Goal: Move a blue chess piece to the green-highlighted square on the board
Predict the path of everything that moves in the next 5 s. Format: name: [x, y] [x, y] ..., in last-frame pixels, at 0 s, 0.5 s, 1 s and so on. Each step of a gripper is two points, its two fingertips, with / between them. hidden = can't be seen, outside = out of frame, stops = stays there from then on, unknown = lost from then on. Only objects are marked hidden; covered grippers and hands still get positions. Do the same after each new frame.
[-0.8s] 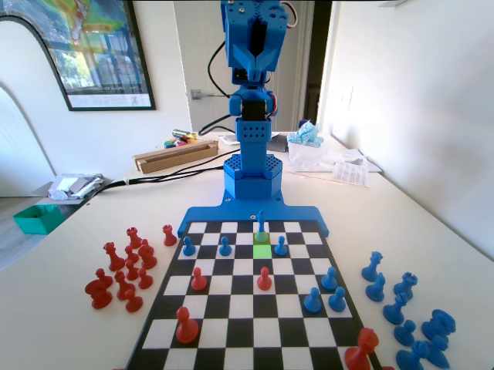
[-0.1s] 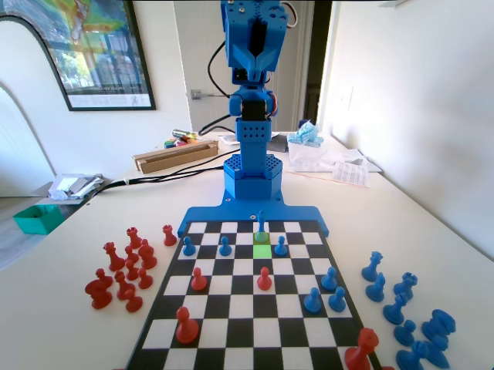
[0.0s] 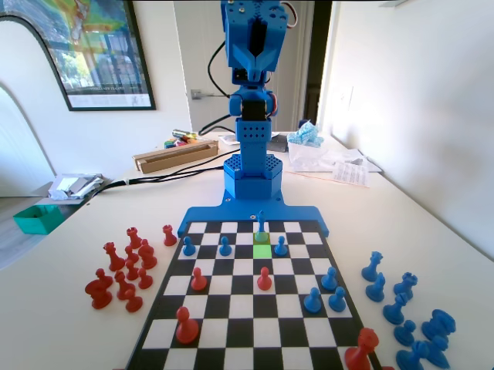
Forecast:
gripper: [247, 100]/[248, 100] [251, 95]/[251, 95] [254, 101]/[254, 101] [250, 167]/[250, 167] [253, 201]/[258, 197] [254, 208]/[263, 201] [261, 223]/[269, 215] [261, 232]/[270, 224] [261, 239]/[269, 231] [261, 239]/[266, 233] [261, 238]/[263, 236]

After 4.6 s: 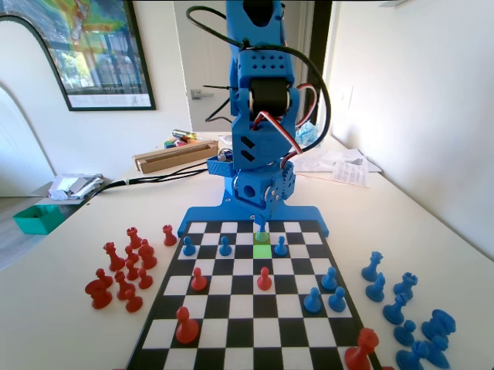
tall blue chess piece: [262, 229] [262, 231] [262, 232] [262, 235] [264, 240] stops
gripper: [261, 239]/[264, 235] [260, 236]/[262, 234] [258, 237]/[261, 234] [261, 249]/[263, 247] [264, 255]/[267, 253] [262, 255]/[266, 252] [259, 251]/[270, 242] [271, 227]/[275, 226] [269, 129]/[269, 129] [259, 80]/[259, 80] [251, 101]/[251, 101]

